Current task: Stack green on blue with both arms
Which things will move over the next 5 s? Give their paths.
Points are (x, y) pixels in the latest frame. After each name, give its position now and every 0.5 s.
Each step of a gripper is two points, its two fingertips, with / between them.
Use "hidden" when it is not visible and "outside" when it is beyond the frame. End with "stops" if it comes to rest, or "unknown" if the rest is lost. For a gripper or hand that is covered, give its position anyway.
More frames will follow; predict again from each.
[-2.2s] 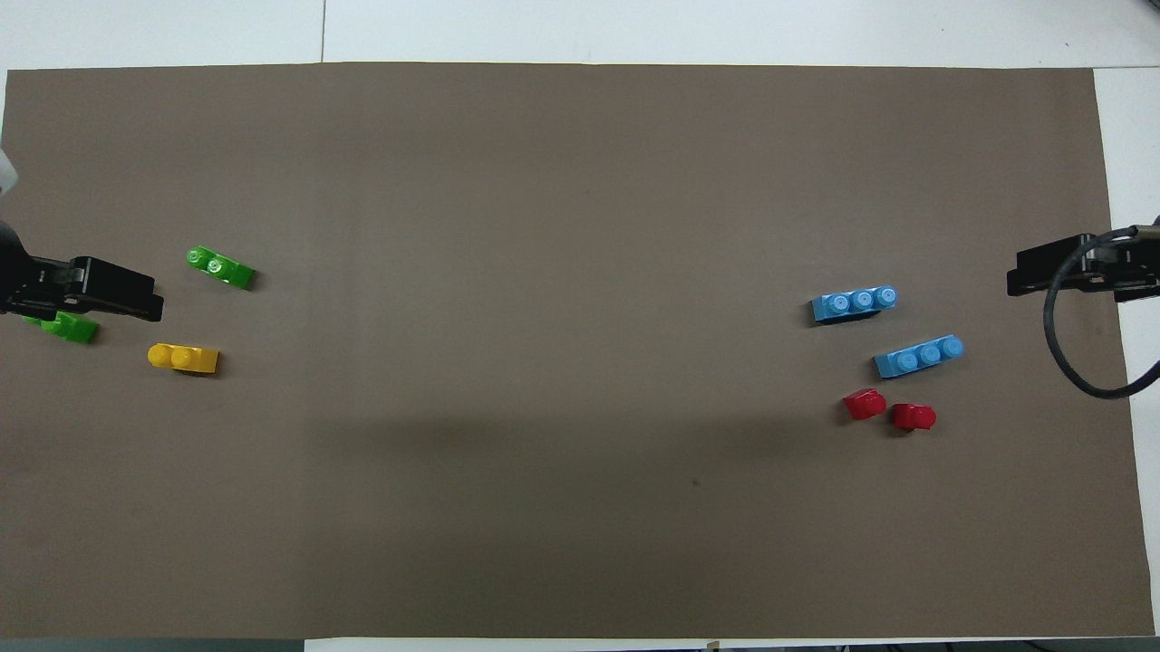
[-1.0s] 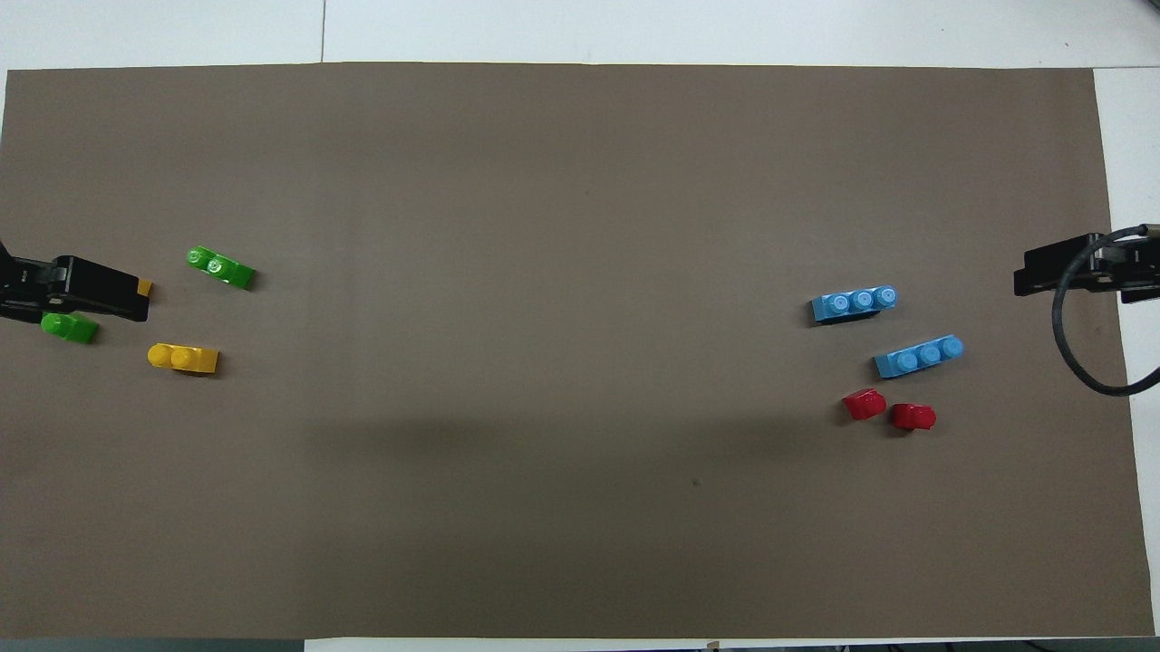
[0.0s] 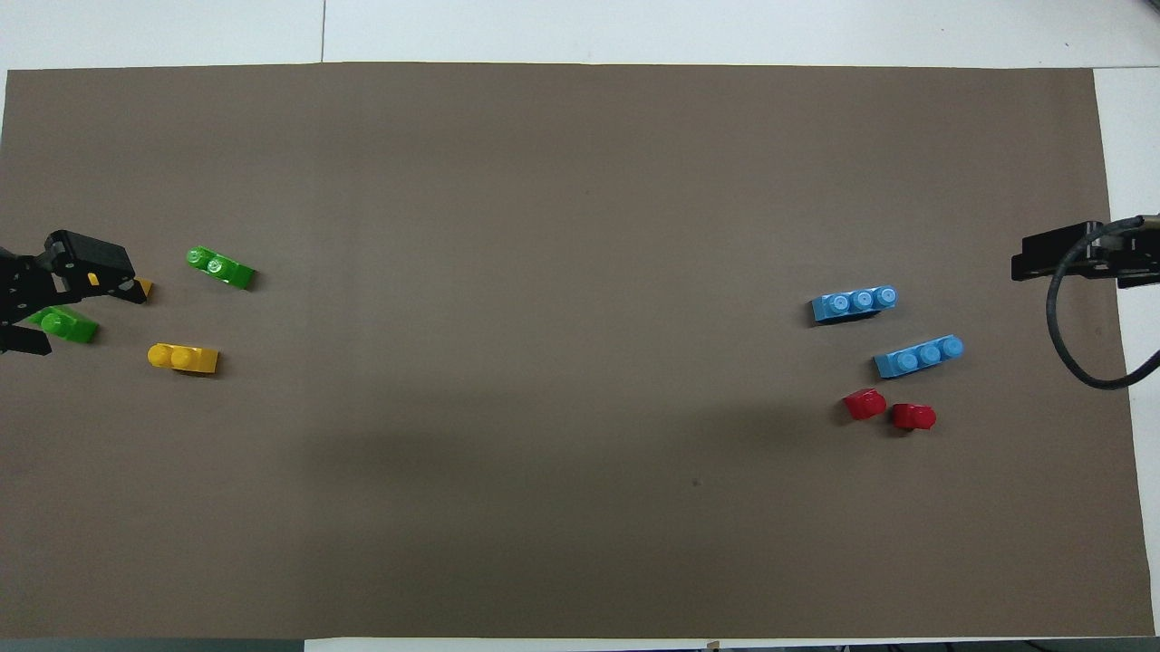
blue toy brick: (854, 302) (854, 302) (854, 302) (854, 302) (854, 302) (854, 302) (854, 302) (854, 302) (854, 302) (853, 296) (830, 266)
robot's left gripper: (130, 292)/(40, 340) (140, 277)/(79, 350) (160, 271)/(110, 344) (171, 266)/(129, 337) (170, 246)/(144, 318) (186, 233)/(164, 301) (203, 236)/(183, 301) (199, 235)/(181, 298) (203, 226)/(188, 289) (212, 227)/(192, 286) (215, 229)/(194, 287)
robot's right gripper: (1122, 275)/(1022, 268) (1068, 266)/(978, 253) (943, 262)/(906, 192) (921, 275)/(906, 203) (900, 297)/(881, 231) (897, 317)/(872, 256) (892, 324)/(870, 262) (891, 318)/(875, 256) (891, 322)/(877, 261) (874, 308)/(867, 276) (874, 275)/(868, 251)

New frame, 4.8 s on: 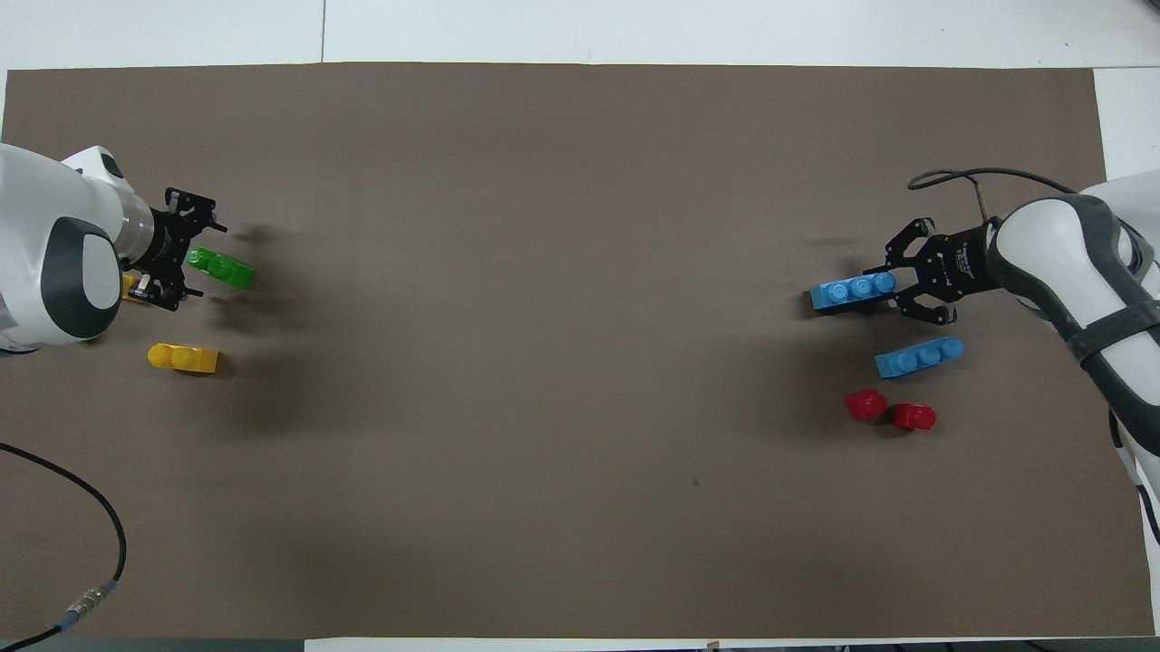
blue toy brick: (852, 290) (788, 237) (605, 252) (555, 295) (545, 313) (548, 313) stops
green toy brick: (221, 268) (221, 268) (221, 264) (238, 264) (300, 270) (417, 292) (500, 308) (531, 315) (540, 320) stops
robot's left gripper: (215, 228)/(194, 287) (215, 234)/(198, 284) (214, 249)/(206, 270) (227, 247)/(219, 268) (291, 252)/(286, 277) (410, 275)/(409, 300) (497, 292)/(501, 316) (520, 304)/(524, 329) stops
robot's right gripper: (872, 298)/(867, 275) (807, 244)/(801, 218) (614, 265)/(613, 238) (582, 312)/(582, 288) (567, 324)/(567, 301) (576, 324)/(577, 300) stops

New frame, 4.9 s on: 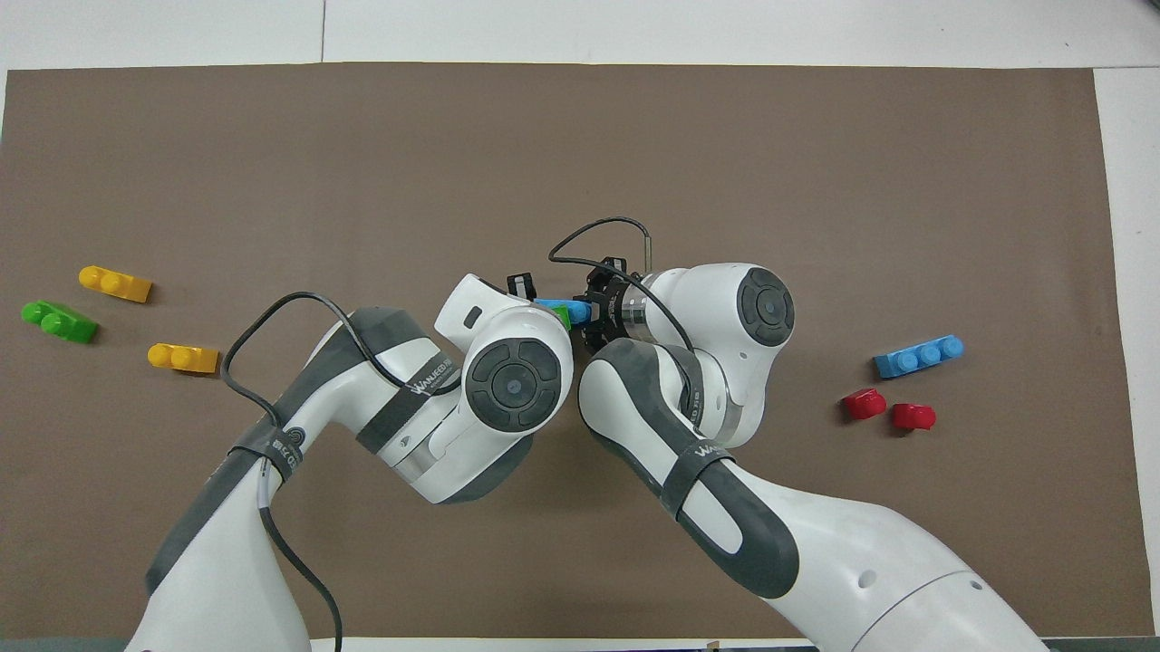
robot's left gripper: (529, 307)/(534, 330) (527, 299)/(531, 323) (528, 298)/(532, 321) (528, 296)/(531, 321) (512, 270)/(522, 334) (477, 246)/(486, 313) (421, 232)/(420, 299) (364, 224)/(348, 291) (283, 226)/(240, 286) (198, 246)/(119, 282) (151, 288)/(55, 310)
robot's right gripper: (579, 323)/(579, 300) (579, 323)/(579, 300) (579, 323)/(580, 299) (580, 322)/(580, 299) (585, 319)/(586, 296) (589, 322)/(591, 294) (599, 326)/(605, 278) (640, 319)/(638, 255) (756, 307)/(720, 247) (915, 288)/(841, 255) (1061, 280)/(966, 277)

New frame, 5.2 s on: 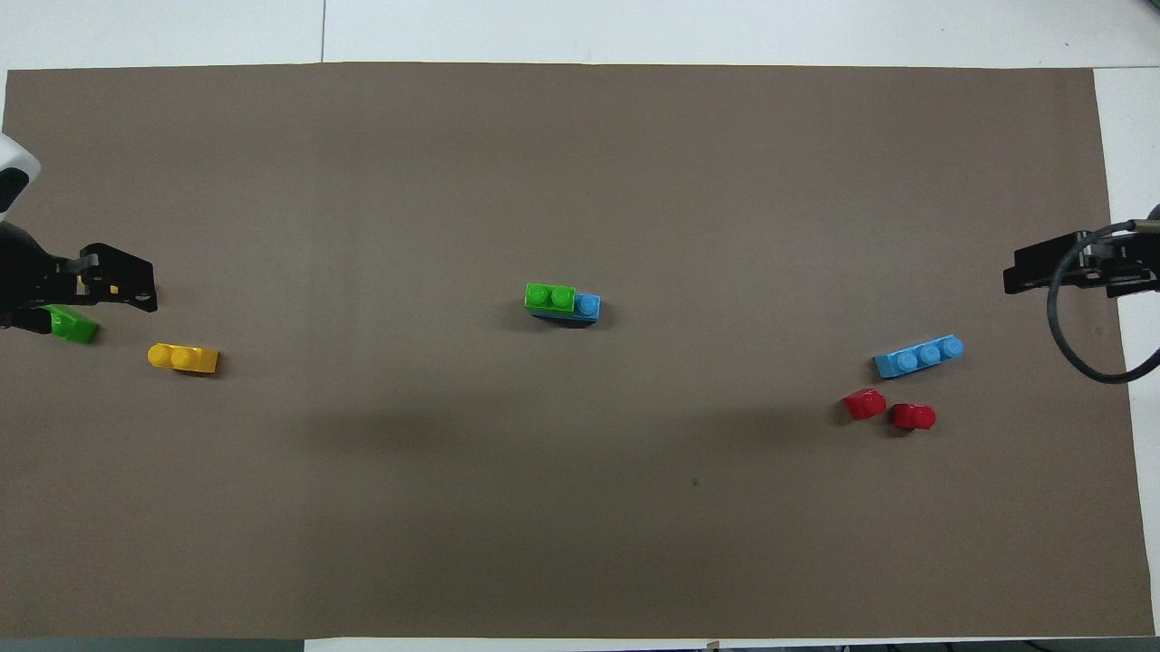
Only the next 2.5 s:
robot's left gripper: (143, 300)/(43, 321) (132, 309)/(27, 330) (146, 303)/(45, 325) (140, 281)/(40, 300) stops
robot's right gripper: (1113, 285)/(1016, 281) (1157, 277)/(1052, 274) (1143, 277)/(1041, 274) (1153, 276)/(1048, 274) stops

